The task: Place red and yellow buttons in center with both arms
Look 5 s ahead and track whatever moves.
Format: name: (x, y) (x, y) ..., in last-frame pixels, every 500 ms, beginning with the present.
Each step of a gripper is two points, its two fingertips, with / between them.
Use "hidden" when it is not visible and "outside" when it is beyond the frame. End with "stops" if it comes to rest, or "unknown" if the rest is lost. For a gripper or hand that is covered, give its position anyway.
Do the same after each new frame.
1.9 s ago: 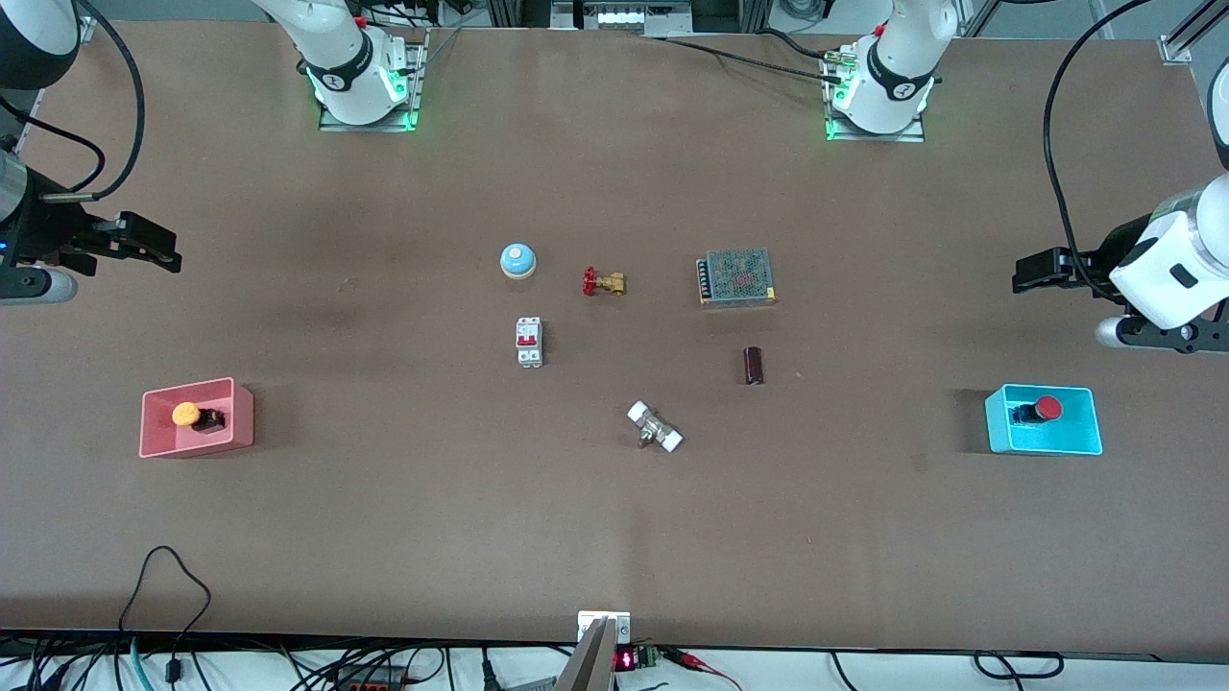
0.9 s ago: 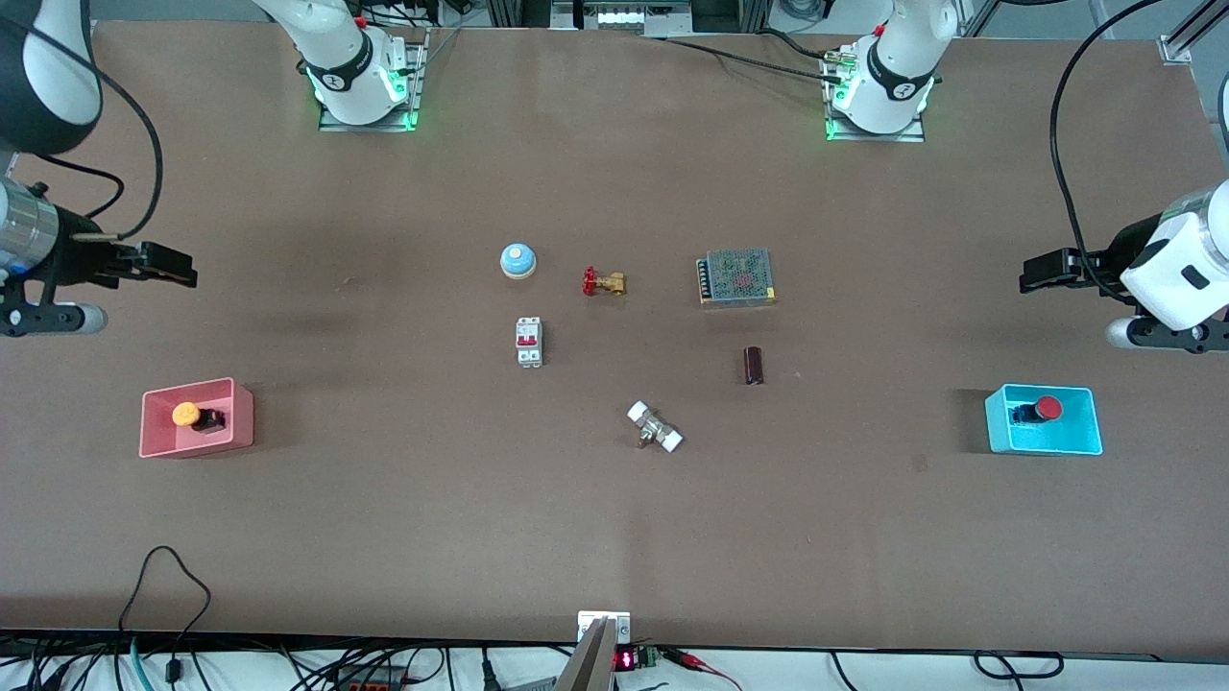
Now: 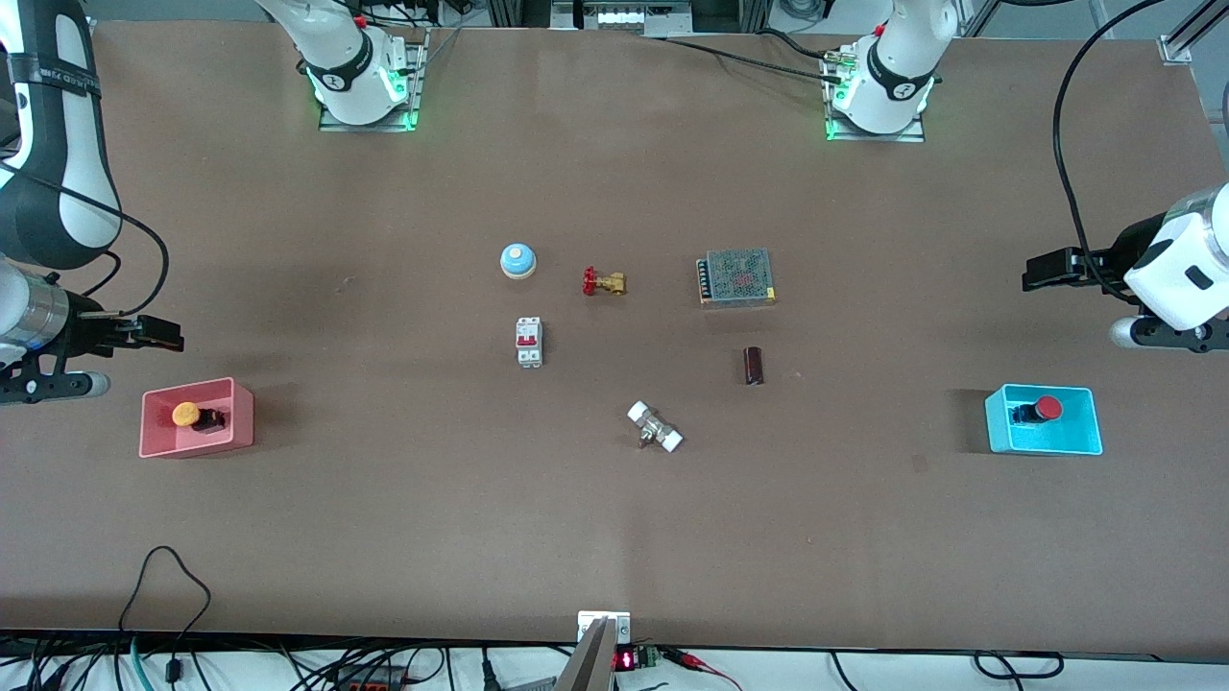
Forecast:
robot's left gripper: (1027, 283)/(1100, 286) (1027, 283)/(1100, 286) (1065, 327)/(1138, 327) (1083, 407)/(1148, 412) (1040, 421)/(1097, 426) (1021, 410)/(1070, 415) (1038, 417)/(1059, 419) (1053, 405)/(1077, 408) (903, 371)/(926, 373) (844, 355)/(865, 355) (832, 349)/(854, 349)
robot's right gripper: (113, 350)/(178, 345) (114, 351)/(178, 345) (121, 365)/(185, 358) (130, 394)/(190, 384) (127, 406)/(187, 396) (134, 423)/(194, 412) (143, 426)/(202, 415) (151, 429)/(208, 419) (156, 430)/(212, 419) (165, 430)/(210, 422) (173, 429)/(208, 422)

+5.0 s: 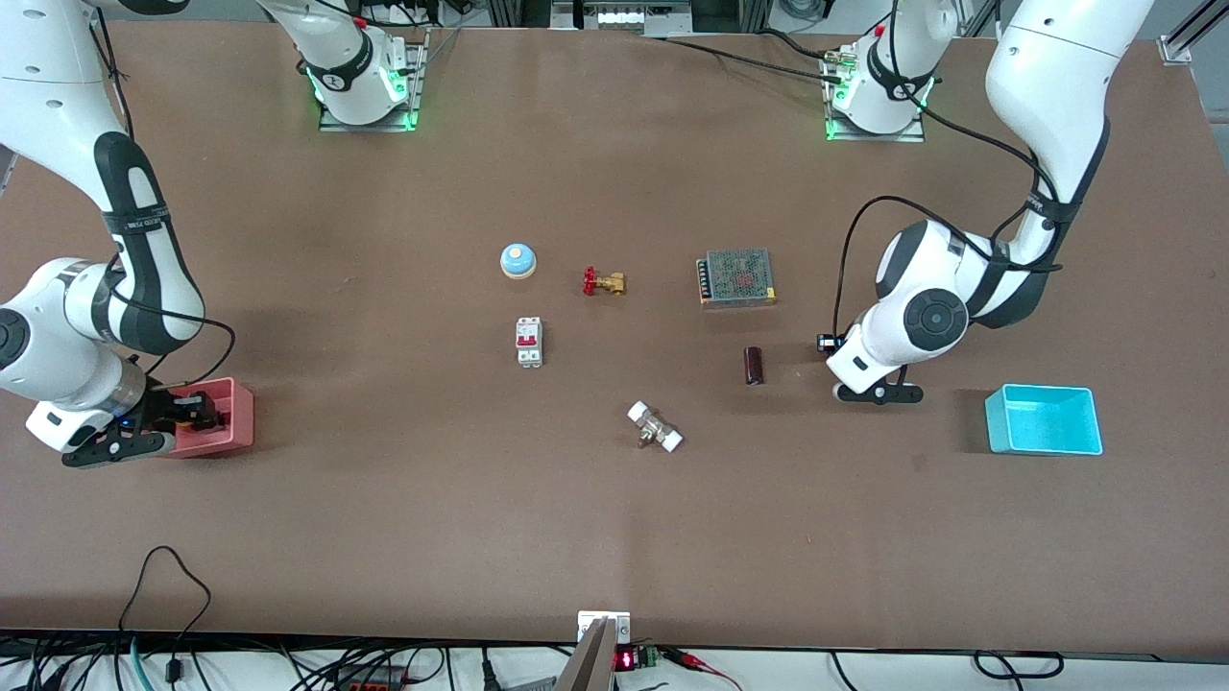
yellow push button: (196, 417) (196, 417) (192, 403) (200, 351) (329, 322) (422, 328) (451, 339) (456, 344) stops
robot's left gripper: (833, 349)/(854, 349) (843, 355)/(897, 354) (926, 364)/(997, 365) (994, 322)/(1076, 331) (1003, 314)/(1085, 321) (1043, 278)/(1121, 287) (1017, 278)/(1095, 292) (998, 247)/(1075, 264) (945, 223)/(1016, 244) (981, 235)/(1060, 247) (989, 236)/(1068, 247)
robot's right gripper: (173, 429)/(208, 422) (180, 428)/(204, 424) (182, 427)/(203, 423) (175, 367)/(197, 362) (315, 329)/(336, 327) (405, 346)/(424, 345) (431, 356)/(449, 355) (440, 363)/(458, 363) (441, 365)/(466, 364) (424, 370)/(474, 368) (376, 370)/(433, 367)

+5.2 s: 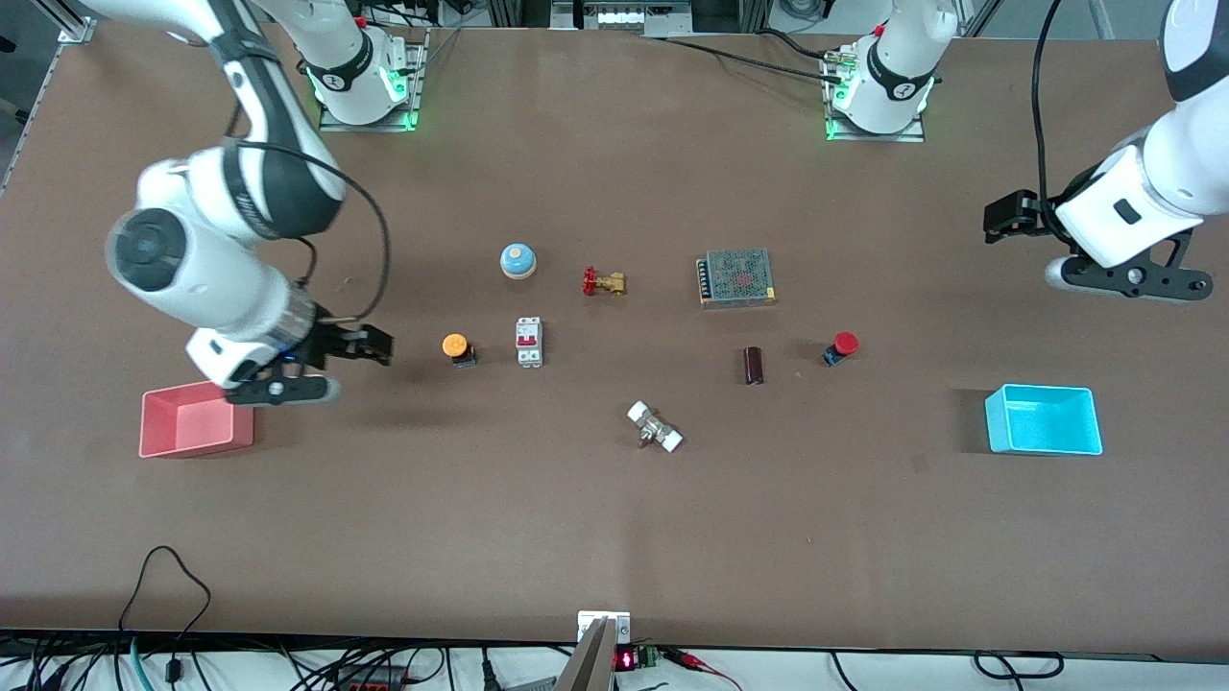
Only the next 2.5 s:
robot's left gripper: (991, 236)/(1068, 246) (1009, 262)/(1087, 270) (991, 293)/(1072, 304) (1011, 293)/(1095, 302) stops
robot's right gripper: (327, 364)/(386, 360) (184, 306)/(253, 307) (110, 234)/(184, 238) (113, 244)/(187, 247) stops

